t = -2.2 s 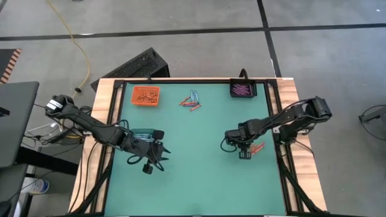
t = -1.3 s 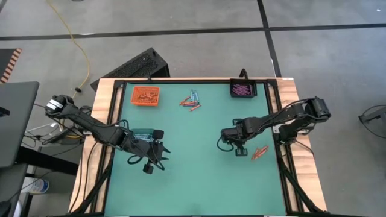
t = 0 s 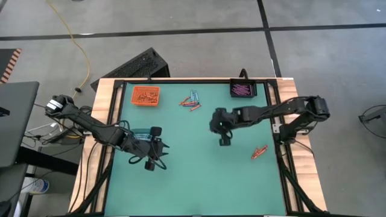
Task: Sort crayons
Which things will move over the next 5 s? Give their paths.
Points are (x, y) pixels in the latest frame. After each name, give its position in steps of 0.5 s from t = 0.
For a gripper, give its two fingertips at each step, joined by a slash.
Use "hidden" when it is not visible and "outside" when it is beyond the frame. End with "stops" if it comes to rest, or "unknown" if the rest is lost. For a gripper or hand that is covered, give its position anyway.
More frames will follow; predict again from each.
orange crayon: hidden (192, 115) (187, 112) (169, 104) (162, 99) (165, 95) (161, 94) (159, 95) (158, 99) (158, 102) (158, 103)
robot's left gripper: (170, 147)/(169, 152) (167, 147)/(166, 151) (167, 146)/(166, 151) (167, 146)/(166, 151) (164, 139)/(164, 144) (157, 122)/(157, 126) (152, 111)/(153, 115) (157, 105)/(159, 109) (156, 101)/(159, 106) (159, 98)/(162, 103) (161, 102)/(161, 102)
robot's right gripper: (214, 131)/(214, 131) (192, 116)/(192, 116) (187, 111)/(187, 111) (169, 103)/(169, 103) (160, 97)/(160, 97) (163, 93)/(163, 93) (160, 87)/(160, 87) (158, 94)/(158, 94) (158, 99)/(158, 99) (158, 102)/(158, 102) (158, 102)/(158, 102)

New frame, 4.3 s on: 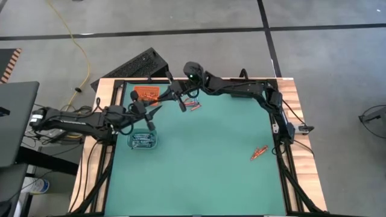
orange crayon: (158, 101) (158, 102) (159, 104) (148, 95) hidden hidden hidden hidden hidden hidden hidden
robot's left gripper: (159, 100)/(162, 105) (160, 99)/(162, 103) (161, 103)/(161, 103) (150, 94)/(150, 94) (149, 91)/(149, 91) (147, 92)/(147, 92) (145, 92)/(145, 92) (142, 93)/(142, 93) (144, 94)/(145, 94) stops
robot's right gripper: (158, 100)/(158, 100) (158, 102)/(158, 102) (160, 102)/(159, 100) (168, 105)/(167, 97) (178, 120)/(176, 114) (188, 135)/(186, 130) (202, 143)/(199, 137) (205, 148)/(202, 142) (207, 157)/(205, 151) (212, 160)/(209, 154) (215, 157)/(213, 150)

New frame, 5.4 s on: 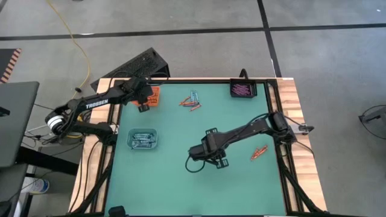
robot's right gripper: (220, 151)/(218, 145) (219, 144)/(217, 139) (226, 140)/(225, 135) (220, 141)/(219, 136) (221, 148)/(220, 142) (208, 145)/(207, 140) (201, 133)/(200, 128) (198, 130)/(198, 124) (196, 127)/(198, 122) (197, 130)/(199, 125) (197, 132)/(199, 127)

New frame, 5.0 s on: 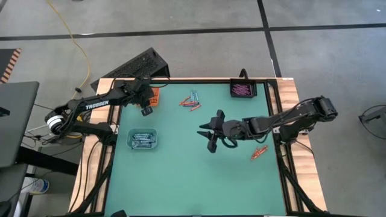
robot's right gripper: (197, 132)/(199, 127) (198, 138)/(199, 132) (197, 147)/(198, 142) (200, 152)/(200, 146) (198, 160)/(197, 154) (198, 161)/(197, 156) (194, 158)/(194, 152) (188, 148)/(188, 143) (181, 137)/(182, 131) (181, 133)/(183, 128) (182, 130)/(184, 125)

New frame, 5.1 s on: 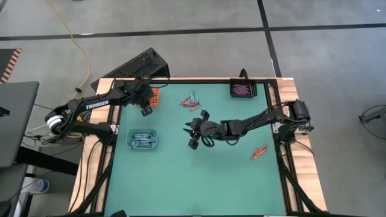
orange crayon: (261, 151) (261, 151) (261, 151) hidden hidden hidden hidden hidden (253, 145) hidden hidden
robot's right gripper: (183, 129)/(185, 124) (211, 134)/(212, 128) (244, 152)/(243, 146) (256, 159)/(254, 154) (254, 160)/(251, 155) (250, 157)/(250, 156) (250, 156)/(250, 156) (246, 152)/(246, 152) (234, 146)/(234, 146) (225, 137)/(225, 137) (221, 121)/(221, 121)

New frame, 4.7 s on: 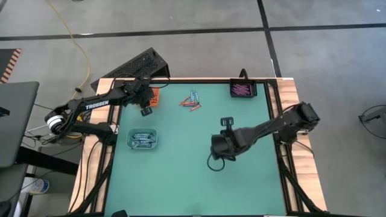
robot's left gripper: (148, 97)/(149, 100) (151, 100)/(153, 103) (160, 93)/(163, 95) (170, 90)/(172, 93) (180, 102)/(179, 106) (182, 101)/(182, 105) (182, 104)/(182, 104) (156, 89)/(156, 89) (146, 94)/(146, 94) (145, 91)/(146, 95) (166, 98)/(167, 102)
robot's right gripper: (222, 132)/(222, 132) (217, 119)/(217, 119) (188, 108)/(188, 108) (180, 102)/(180, 102) (178, 102)/(178, 102) (178, 104)/(178, 104) (180, 102)/(180, 100) (196, 103)/(197, 94) (210, 112)/(210, 105) (213, 119)/(212, 113) (228, 129)/(227, 123)

